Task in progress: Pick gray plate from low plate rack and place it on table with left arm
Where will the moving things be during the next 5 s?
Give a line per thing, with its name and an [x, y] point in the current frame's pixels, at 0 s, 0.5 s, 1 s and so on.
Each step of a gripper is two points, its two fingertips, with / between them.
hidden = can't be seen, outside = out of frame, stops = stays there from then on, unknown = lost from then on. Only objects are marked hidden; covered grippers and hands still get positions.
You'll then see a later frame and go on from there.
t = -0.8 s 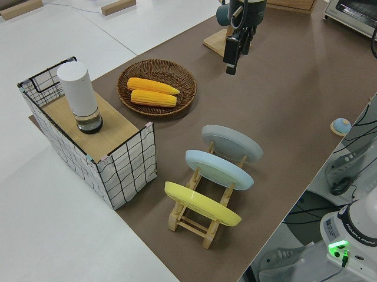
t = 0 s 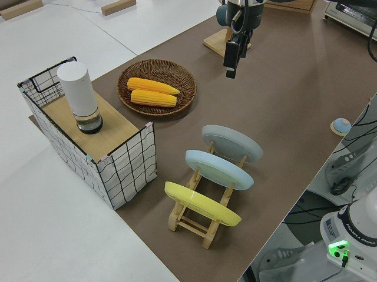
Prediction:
gray plate: [232, 144] [232, 144] [232, 144] [232, 143] [233, 141] [235, 136] [241, 123] [247, 111] [247, 114] [251, 112] [254, 112]
black robot gripper: [230, 78]/[242, 58] [229, 97]/[242, 79] [228, 115]/[241, 99] [230, 124]/[239, 113] [232, 134]/[237, 128] [236, 137]/[238, 133] [242, 126]/[244, 122] [248, 115]/[250, 111] [249, 120]/[250, 117] [253, 122]/[254, 118] [252, 122]/[255, 115]

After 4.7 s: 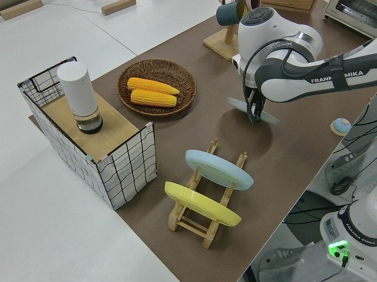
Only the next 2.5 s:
gray plate: [254, 110] [254, 114] [253, 118] stops
black robot gripper: [256, 122]/[257, 118] [249, 123]/[254, 111] [242, 124]/[250, 105] [240, 107]/[252, 87] [240, 88]/[254, 68] [239, 78]/[255, 58]

